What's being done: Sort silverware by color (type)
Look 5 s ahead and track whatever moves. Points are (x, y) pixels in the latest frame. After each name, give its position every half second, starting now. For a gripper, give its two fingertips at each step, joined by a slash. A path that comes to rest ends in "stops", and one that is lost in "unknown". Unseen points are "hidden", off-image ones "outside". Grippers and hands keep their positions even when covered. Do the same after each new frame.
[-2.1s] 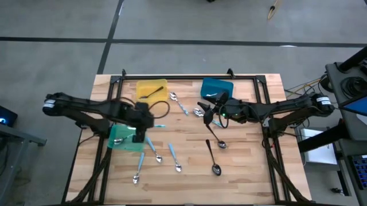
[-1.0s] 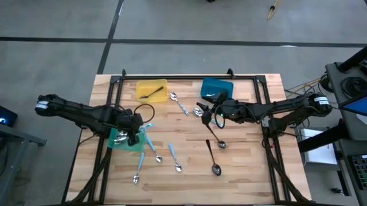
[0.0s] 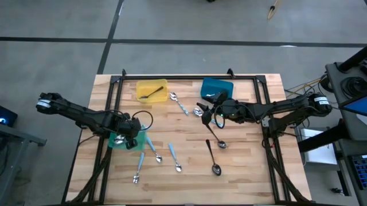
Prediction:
robot's left gripper: (136, 134)/(136, 134) (135, 133)/(136, 135) (139, 133)/(139, 134) (139, 133)/(140, 134) (150, 131)/(150, 132) (160, 119)/(160, 120) (163, 106)/(163, 107) (161, 102)/(161, 104) stops
robot's right gripper: (197, 103)/(201, 98) (197, 103)/(201, 98) (197, 104)/(202, 99) (197, 104)/(201, 99) (196, 105)/(200, 101) (192, 105)/(197, 100) (194, 110)/(199, 105) (204, 123)/(209, 117) (210, 131)/(215, 127) (217, 141)/(222, 136) (210, 135)/(215, 131)

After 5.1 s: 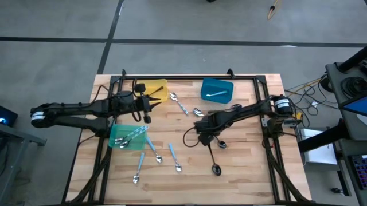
black spoon: (217, 137) (217, 137) (213, 137) (204, 135) (196, 134) (193, 133) stops
robot's left gripper: (161, 100)/(161, 101) (161, 100)/(161, 101) (161, 100)/(161, 101) (161, 100)/(161, 101) (161, 99)/(161, 101) (161, 100)/(161, 101) (164, 117)/(164, 119) (178, 127)/(178, 128) (191, 129)/(190, 131) (191, 129)/(190, 135) (190, 132)/(189, 136)
robot's right gripper: (209, 136)/(213, 132) (212, 135)/(213, 134) (208, 133)/(208, 133) (201, 128)/(201, 128) (194, 125)/(194, 125) (194, 122)/(194, 122) (190, 120)/(191, 120) (184, 110)/(184, 110) (188, 111)/(188, 111) (190, 114)/(190, 114) (195, 114)/(195, 114)

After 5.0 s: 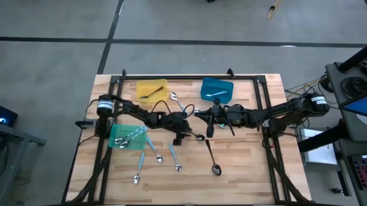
black spoon: (192, 133) (187, 125) (182, 117) (179, 109) (179, 108) (167, 100) (149, 89) (152, 80) (170, 76) (178, 88) (187, 107)
robot's left gripper: (190, 132)/(189, 136) (189, 133)/(189, 133) (186, 123)/(186, 123) (178, 107)/(178, 107) (180, 106)/(180, 106) (167, 94)/(167, 94) (148, 87)/(148, 87) (151, 79)/(151, 79) (172, 75)/(172, 75) (179, 79)/(179, 79) (175, 92)/(175, 92)
robot's right gripper: (195, 114)/(195, 114) (195, 113)/(195, 113) (201, 107)/(201, 107) (203, 106)/(203, 106) (198, 106)/(202, 103) (201, 94)/(205, 91) (207, 75)/(213, 71) (210, 71)/(215, 68) (197, 73)/(199, 70) (189, 75)/(191, 74) (189, 79)/(191, 77)

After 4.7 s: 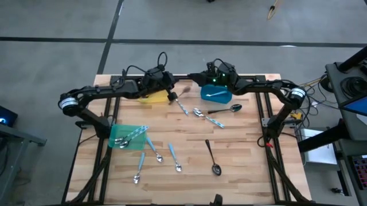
black spoon: (181, 94) (192, 116) (192, 117) (192, 117) (192, 117) (192, 117) (192, 117) (192, 116) (192, 117) (191, 116) (188, 114)
robot's left gripper: (179, 80)/(179, 80) (175, 93)/(175, 93) (173, 90)/(173, 90) (165, 82)/(165, 82) (160, 84)/(160, 84) (160, 85)/(160, 85) (160, 85)/(160, 85) (160, 85)/(160, 85) (160, 85)/(160, 85) (163, 99)/(163, 100) (168, 109)/(168, 113)
robot's right gripper: (188, 75)/(190, 74) (191, 83)/(193, 82) (192, 99)/(197, 97) (187, 119)/(193, 117) (188, 120)/(194, 118) (189, 122)/(195, 119) (188, 121)/(194, 118) (193, 120)/(194, 120) (192, 121)/(193, 121) (191, 114)/(191, 114) (191, 111)/(191, 111)

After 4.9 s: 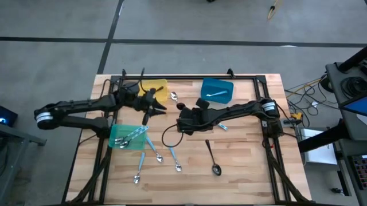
black spoon: (188, 114) (188, 114) (188, 114) (188, 113) (187, 112) (183, 104) (171, 85) (161, 68) (156, 63) stops
robot's left gripper: (167, 110)/(166, 113) (174, 105)/(174, 109) (182, 105)/(182, 109) (183, 105)/(183, 106) (183, 104)/(183, 104) (180, 96)/(180, 96) (167, 78)/(167, 78) (151, 64)/(151, 64) (147, 61)/(147, 61) stops
robot's right gripper: (191, 112)/(191, 111) (191, 110)/(191, 110) (190, 110)/(190, 110) (190, 110)/(190, 110) (190, 110)/(190, 109) (189, 107)/(192, 102) (193, 92)/(198, 87) (185, 72)/(188, 68) (175, 66)/(177, 63) (171, 63)/(172, 60) (169, 61)/(170, 58)

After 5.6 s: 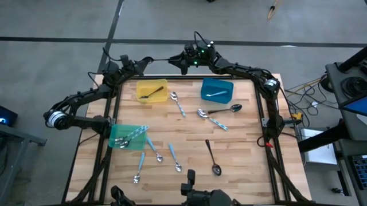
black spoon: (159, 60) (159, 60) (159, 60) (159, 62) (162, 65) (163, 70) (160, 75) (158, 81) (156, 87) stops
robot's left gripper: (150, 59)/(150, 59) (150, 59)/(150, 59) (150, 59)/(150, 59) (150, 58)/(150, 59) (148, 59)/(150, 60) (146, 55)/(148, 57) (147, 44)/(149, 47) (149, 46)/(150, 50) stops
robot's right gripper: (169, 61)/(170, 58) (169, 60)/(170, 58) (169, 60)/(169, 59) (169, 59)/(169, 59) (170, 63)/(170, 63) (170, 69)/(170, 69) (166, 73)/(166, 73) (164, 79)/(164, 79) (161, 84)/(161, 84) stops

